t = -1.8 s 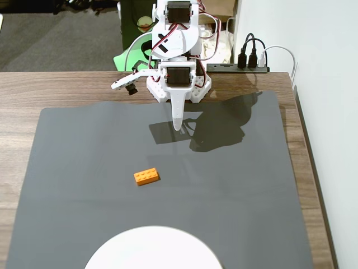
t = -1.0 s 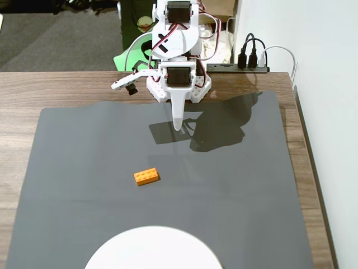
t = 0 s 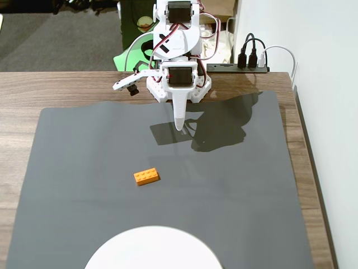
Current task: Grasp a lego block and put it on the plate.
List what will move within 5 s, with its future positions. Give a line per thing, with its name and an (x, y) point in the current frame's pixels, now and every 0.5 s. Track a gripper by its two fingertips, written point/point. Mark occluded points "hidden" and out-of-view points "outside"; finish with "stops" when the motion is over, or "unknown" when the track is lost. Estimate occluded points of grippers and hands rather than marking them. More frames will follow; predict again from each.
gripper: (179, 129)/(179, 130) (175, 130)/(175, 130) (164, 128)/(164, 128) (148, 133)/(148, 133) (132, 135)/(132, 135) (130, 149)/(130, 150) (136, 151)/(143, 175) (139, 156)/(155, 186) (140, 169)/(157, 199) (141, 177)/(159, 206) (144, 179)/(163, 206)

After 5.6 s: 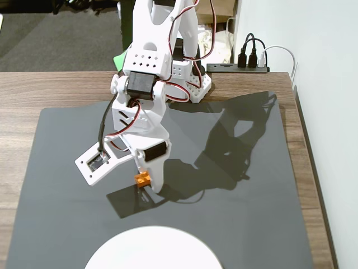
orange lego block: (147, 178) (146, 178) (147, 175) (147, 172) (147, 178) (143, 198) (138, 228) (154, 238) (163, 262) (164, 267) (164, 267)
gripper: (146, 179)/(154, 191) (146, 179)/(149, 183) (146, 176)/(150, 180) (143, 175)/(150, 178) (144, 178)/(151, 179) (133, 203)/(141, 204) (133, 233)/(142, 234) (153, 249)/(162, 250) (157, 246)/(172, 248) (160, 246)/(182, 249) (162, 233)/(174, 235)

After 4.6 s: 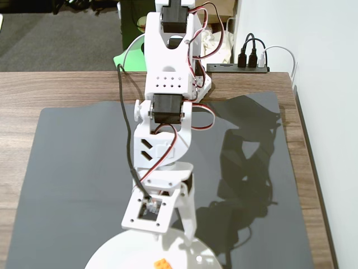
gripper: (160, 245)/(182, 249) (161, 224)/(164, 224) (167, 177)/(167, 177) (174, 151)/(174, 151) (178, 131)/(178, 131) (175, 124)/(175, 124) (175, 129)/(175, 129) stops

